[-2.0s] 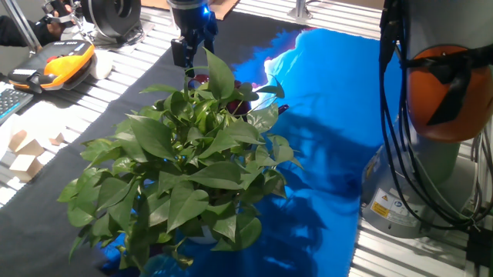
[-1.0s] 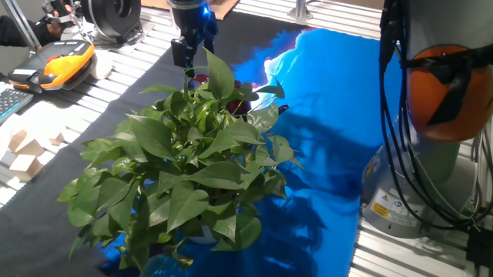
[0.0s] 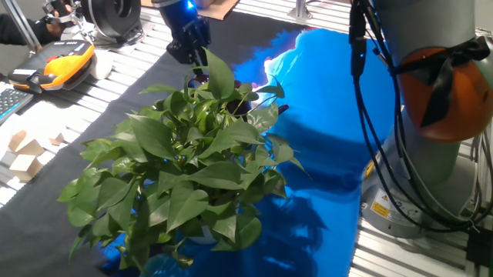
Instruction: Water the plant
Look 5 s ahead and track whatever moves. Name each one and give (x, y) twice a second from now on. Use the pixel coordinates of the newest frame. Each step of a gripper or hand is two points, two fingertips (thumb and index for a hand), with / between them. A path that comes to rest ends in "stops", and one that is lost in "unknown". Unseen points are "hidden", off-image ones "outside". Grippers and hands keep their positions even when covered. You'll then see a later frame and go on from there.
operator's hand: (59, 16)/(70, 22) (59, 16)/(69, 22) (59, 16)/(69, 22) (59, 16)/(68, 22) (52, 7)/(61, 12) (45, 1)/(54, 4) outside outside outside outside outside

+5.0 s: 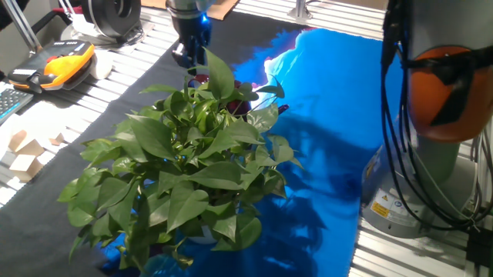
gripper: (194, 73)/(201, 64) (187, 77)/(200, 62) (192, 79)/(201, 69) (196, 80)/(206, 71) (194, 83)/(205, 74) (195, 87)/(206, 78) (195, 88)/(206, 79) stops

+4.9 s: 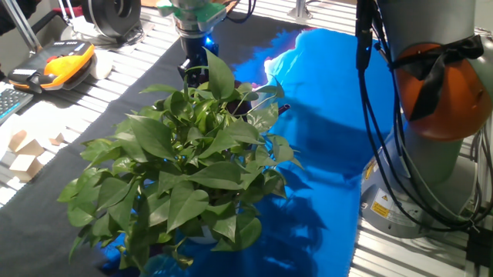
dark red watering can: (228, 102) (229, 102) (229, 102) (230, 101) (230, 99) (230, 96) (230, 92) (229, 90) stops
gripper: (197, 90)/(208, 81) (199, 91)/(209, 82) (200, 91)/(208, 84) (200, 89)/(207, 82) (200, 85)/(207, 78) (199, 82)/(206, 74) (199, 76)/(207, 68) (199, 72)/(208, 65) stops

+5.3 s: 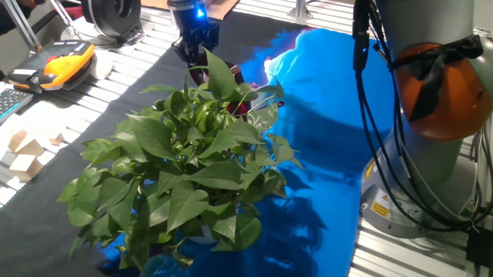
dark red watering can: (226, 89) (225, 90) (223, 90) (222, 89) (225, 88) (229, 85) (229, 86) (223, 92) (220, 94) (222, 85) (226, 70)
operator's hand: (35, 1)/(43, 2) (36, 2)/(44, 6) (36, 4)/(44, 9) (34, 3)/(42, 7) outside outside outside (35, 3)/(43, 7) (39, 9)/(47, 15) outside outside
gripper: (200, 71)/(209, 65) (200, 71)/(210, 65) (199, 70)/(210, 66) (199, 70)/(210, 66) (200, 71)/(210, 65) (202, 68)/(212, 62) (201, 70)/(212, 65) (199, 72)/(210, 67) (199, 72)/(210, 67) (198, 72)/(210, 67) (199, 53)/(210, 48)

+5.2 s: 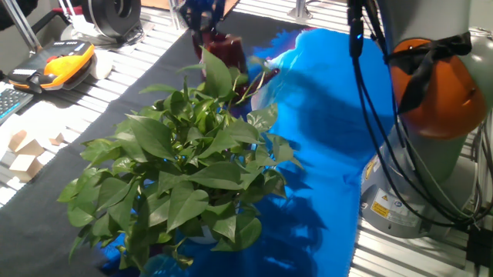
dark red watering can: (228, 65) (232, 58) (233, 53) (231, 54) (231, 55) stops
gripper: (201, 45)/(212, 41) (218, 22)/(231, 20) (220, 20)/(234, 18) stops

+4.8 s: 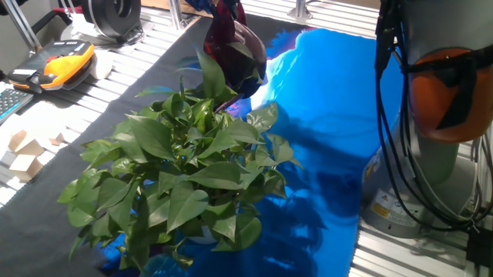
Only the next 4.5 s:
dark red watering can: (235, 56) (235, 56) (235, 57) (235, 57) (235, 57) (235, 57) (233, 56) (230, 54) (226, 55) (222, 58)
gripper: (221, 19)/(235, 16) (221, 19)/(235, 16) (222, 19)/(235, 16) (221, 19)/(235, 17) (221, 19)/(235, 17) (221, 19)/(235, 17) (221, 19)/(235, 16) (217, 19)/(232, 16) (211, 23)/(225, 19) (205, 29)/(218, 26)

